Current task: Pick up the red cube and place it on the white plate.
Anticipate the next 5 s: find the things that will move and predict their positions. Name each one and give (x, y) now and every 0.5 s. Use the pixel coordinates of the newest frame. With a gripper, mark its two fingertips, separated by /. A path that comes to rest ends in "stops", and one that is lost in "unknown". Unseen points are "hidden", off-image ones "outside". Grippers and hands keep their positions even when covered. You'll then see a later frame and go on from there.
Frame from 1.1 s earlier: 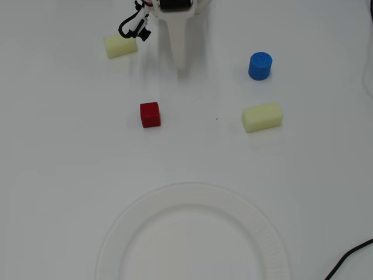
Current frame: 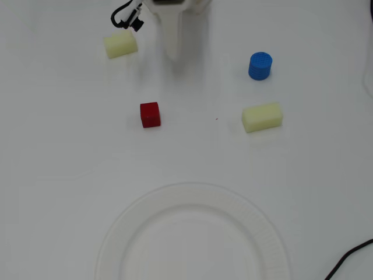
red cube: (150, 115) (150, 115) (150, 115) (150, 113) (165, 97) (195, 114) (204, 200) (197, 228) stops
gripper: (176, 52)/(176, 52) (163, 55)/(164, 86) (150, 86)/(151, 130) (145, 104)/(146, 123) (142, 104)/(142, 106) (200, 109)/(201, 109) (204, 206)/(205, 207) (185, 203)/(189, 231) (176, 81)/(180, 122) (172, 32)/(173, 41) (179, 55)/(176, 75)

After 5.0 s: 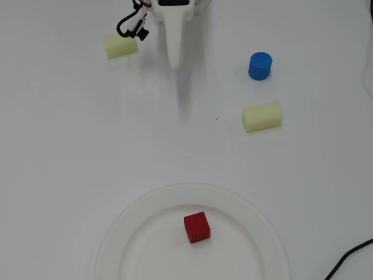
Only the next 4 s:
gripper: (179, 55)/(176, 75) (181, 60)/(181, 60) stops

